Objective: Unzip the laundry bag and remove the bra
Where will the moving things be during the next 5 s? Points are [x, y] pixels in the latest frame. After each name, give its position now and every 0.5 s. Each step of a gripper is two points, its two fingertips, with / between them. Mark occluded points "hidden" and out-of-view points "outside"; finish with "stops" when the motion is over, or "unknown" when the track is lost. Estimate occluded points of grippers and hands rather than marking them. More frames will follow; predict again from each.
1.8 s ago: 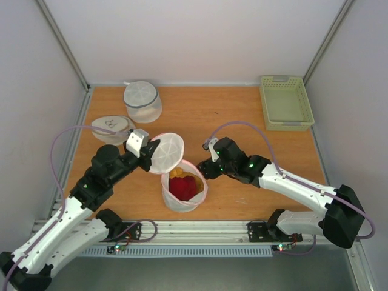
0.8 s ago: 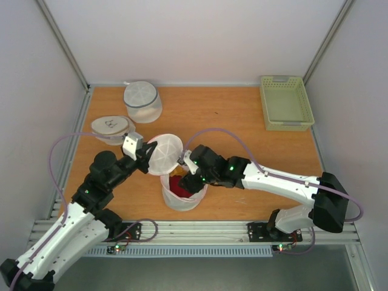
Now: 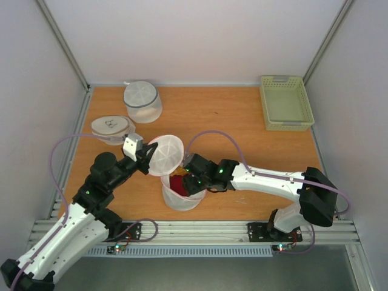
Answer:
red bra: [181, 186] [178, 183] [174, 173] [173, 156] [207, 110] [255, 98] [287, 94] [284, 101] [286, 106] stops
robot's right gripper: [180, 183]/[193, 179] [179, 182]/[180, 182] [174, 168]/[174, 168] [184, 138]/[185, 138] [226, 84]/[226, 84] [270, 81]/[270, 81] [301, 78]/[301, 78] [290, 91]/[294, 91] [286, 89]/[299, 90] [260, 79]/[284, 80] [182, 133]/[194, 115]

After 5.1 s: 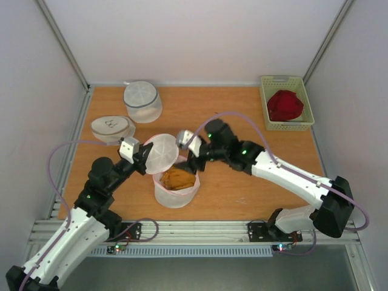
orange bra: [178, 178] [178, 178] [177, 180] [176, 179] [177, 171] [199, 122] [248, 84] [264, 95] [270, 94] [273, 88] [287, 85]
robot's right gripper: [172, 162]/[178, 144] [175, 177]/[180, 163] [174, 181]/[179, 166] [176, 172]/[176, 172] [171, 157]/[171, 157] [206, 91]/[206, 91] [261, 56]/[261, 56] [273, 76]/[273, 76] [272, 83]/[272, 83] [280, 66]/[280, 66] [314, 66]/[314, 66]

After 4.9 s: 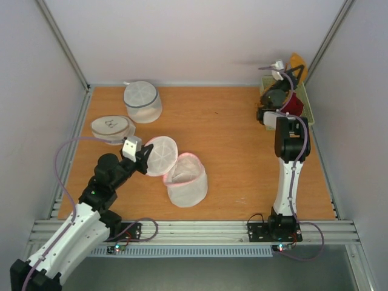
white mesh laundry bag with pink trim: [178, 173] [178, 173] [178, 173] [179, 171] [181, 166] [185, 166] [185, 170] [181, 173] [181, 171] [179, 169] [178, 174]
orange bra: [286, 83] [291, 95] [290, 101] [286, 106] stops
robot's left gripper: [152, 145]/[152, 145] [153, 146]/[153, 146] [153, 146]/[153, 146] [154, 143]/[154, 143] [163, 137]/[163, 137] [172, 139]/[172, 139] [179, 163]/[179, 164] [177, 179]/[177, 181] [176, 172]/[176, 172] [176, 167]/[176, 170] [177, 174]/[176, 197]
robot's right gripper: [306, 64]/[306, 64] [310, 76]/[310, 76] [285, 85]/[304, 82] [283, 82]/[305, 82] [274, 79]/[297, 80] [269, 78]/[293, 80] [260, 85]/[284, 86] [258, 85]/[282, 86] [257, 86]/[281, 86] [255, 84]/[280, 84] [257, 83]/[283, 83]

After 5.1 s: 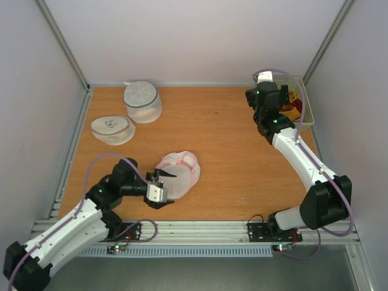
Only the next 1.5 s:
robot's left gripper: [177, 177]/[174, 201] [136, 137]/[157, 150] [99, 145]/[123, 142] [108, 138]/[130, 136]
robot's right gripper: [256, 83]/[283, 83] [254, 96]/[281, 97] [263, 130]/[286, 137] [258, 131]/[280, 135]

